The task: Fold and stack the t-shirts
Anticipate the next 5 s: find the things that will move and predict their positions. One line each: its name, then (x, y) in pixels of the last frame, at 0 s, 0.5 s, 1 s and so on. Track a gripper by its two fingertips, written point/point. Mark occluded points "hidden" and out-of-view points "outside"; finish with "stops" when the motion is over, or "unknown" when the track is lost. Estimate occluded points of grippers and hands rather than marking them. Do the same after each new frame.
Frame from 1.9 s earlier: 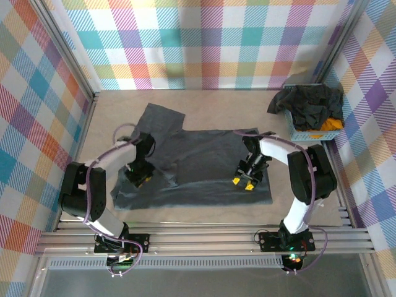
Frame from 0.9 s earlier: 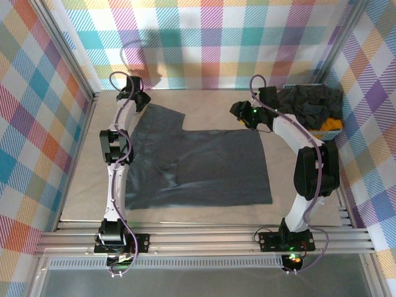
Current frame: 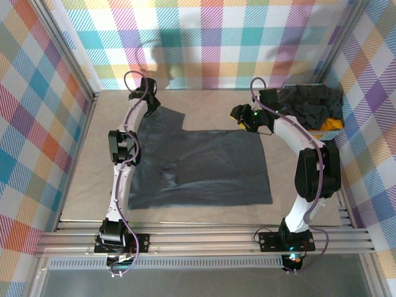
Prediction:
dark gray t-shirt: (190, 162) (191, 163) (191, 163) (191, 164) (191, 166) (192, 175) (192, 178) stops
robot's left gripper: (151, 109)/(151, 109) (158, 111)/(158, 111) (159, 108)/(160, 108) (159, 114)/(160, 113) (143, 124)/(143, 124) (122, 153)/(122, 152) (116, 166)/(116, 166) (117, 174)/(117, 174) (121, 181)/(121, 181) (128, 171)/(134, 164) (119, 160)/(124, 153)
robot's right gripper: (232, 115)/(238, 122) (251, 123)/(258, 129) (255, 124)/(261, 128) (256, 129)/(257, 129) (260, 131)/(261, 131) (262, 152)/(262, 152) (266, 159)/(266, 159) (269, 175)/(269, 175) (268, 175)/(270, 176) (258, 163)/(265, 166) (254, 170)/(261, 174)

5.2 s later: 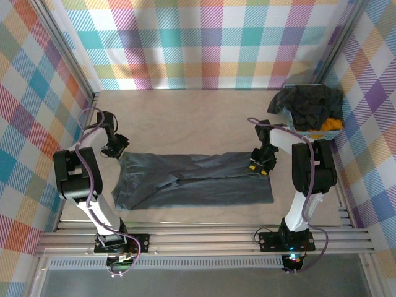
dark gray t-shirt: (192, 180) (192, 178) (191, 163) stops
robot's left gripper: (120, 155)/(124, 149) (123, 153)/(123, 153) (119, 136)/(119, 136) (119, 143)/(125, 135) (154, 153)/(161, 149) (156, 158)/(164, 154) (160, 165)/(166, 162) (161, 160)/(161, 160) (171, 168)/(172, 168) (175, 177)/(178, 171) (142, 170)/(146, 163)
robot's right gripper: (255, 169)/(262, 172) (255, 167)/(262, 171) (252, 150)/(258, 154) (245, 131)/(256, 137) (232, 138)/(243, 144) (232, 138)/(243, 144) (231, 138)/(243, 144) (231, 141)/(243, 147) (232, 142)/(243, 148) (233, 145)/(244, 151) (241, 145)/(250, 152)

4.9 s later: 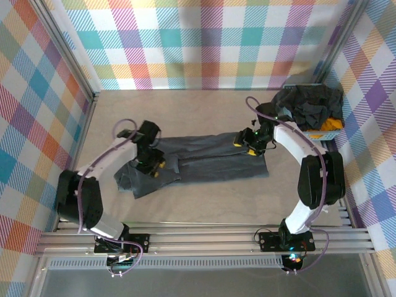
dark gray t-shirt: (191, 161) (191, 161) (191, 161) (191, 161) (190, 161) (190, 160) (190, 160) (190, 160) (197, 157) (212, 151) (213, 151)
robot's left gripper: (156, 174)/(160, 167) (129, 177)/(134, 172) (127, 173)/(133, 168) (129, 171)/(132, 169) (128, 168)/(128, 168) (125, 152)/(125, 152) (118, 154)/(122, 150) (144, 179)/(145, 177) (145, 165)/(145, 164) (180, 116)/(181, 115) (191, 110)/(193, 107)
robot's right gripper: (237, 145)/(247, 151) (244, 151)/(252, 157) (241, 151)/(249, 159) (236, 150)/(243, 158) (237, 153)/(244, 160) (238, 155)/(245, 162) (240, 151)/(248, 158) (245, 138)/(251, 140) (252, 152)/(257, 155) (241, 186)/(248, 188) (221, 190)/(229, 195)

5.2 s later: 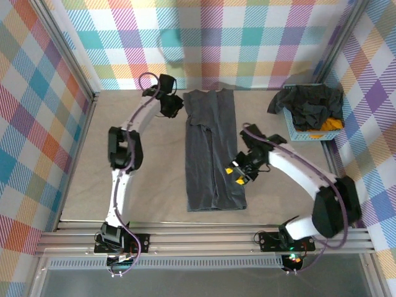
dark gray t-shirt: (213, 151) (213, 151) (213, 151) (212, 150) (211, 145) (211, 130) (210, 127) (210, 127) (210, 125) (211, 123) (211, 137)
robot's left gripper: (178, 112)/(181, 108) (178, 204)/(185, 201) (187, 209)/(193, 206) (190, 209)/(190, 209) (191, 185)/(192, 184) (187, 135)/(187, 135) (185, 131)/(189, 126) (183, 166)/(188, 158) (189, 162)/(190, 161) (187, 136)/(187, 136) (184, 188)/(184, 188)
robot's right gripper: (230, 173)/(237, 180) (241, 190)/(251, 195) (237, 201)/(246, 205) (237, 207)/(237, 207) (233, 184)/(233, 185) (231, 137)/(231, 138) (227, 127)/(235, 133) (233, 151)/(242, 159) (232, 154)/(234, 157) (234, 124)/(235, 124) (236, 181)/(236, 181)

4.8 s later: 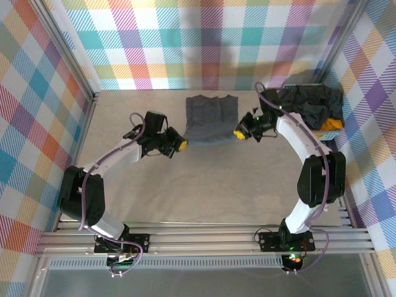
dark gray t-shirt: (212, 120) (210, 163) (211, 156) (211, 149) (211, 146) (210, 144) (181, 132) (137, 118) (130, 111) (128, 108) (128, 108)
robot's left gripper: (185, 144)/(186, 144) (184, 196)/(184, 196) (189, 158)/(189, 158) (185, 130)/(187, 127) (198, 152)/(205, 141) (221, 162)/(223, 145) (200, 148)/(200, 148) (138, 128)/(139, 127) (130, 125)/(135, 117) (105, 137)/(119, 117) (105, 170)/(127, 161)
robot's right gripper: (235, 134)/(235, 134) (239, 194)/(239, 194) (240, 157)/(240, 158) (230, 116)/(235, 123) (239, 130)/(245, 139) (239, 141)/(245, 149) (243, 140)/(248, 149) (242, 137)/(248, 146) (238, 129)/(244, 139) (260, 119)/(276, 133) (267, 154)/(289, 160)

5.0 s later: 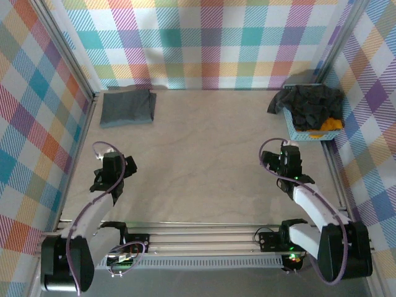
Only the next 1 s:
robot's left gripper: (106, 170)/(127, 161) (116, 153)/(137, 147) (120, 149)/(140, 145)
robot's right gripper: (267, 154)/(289, 159) (267, 144)/(287, 147) (264, 142)/(285, 143)

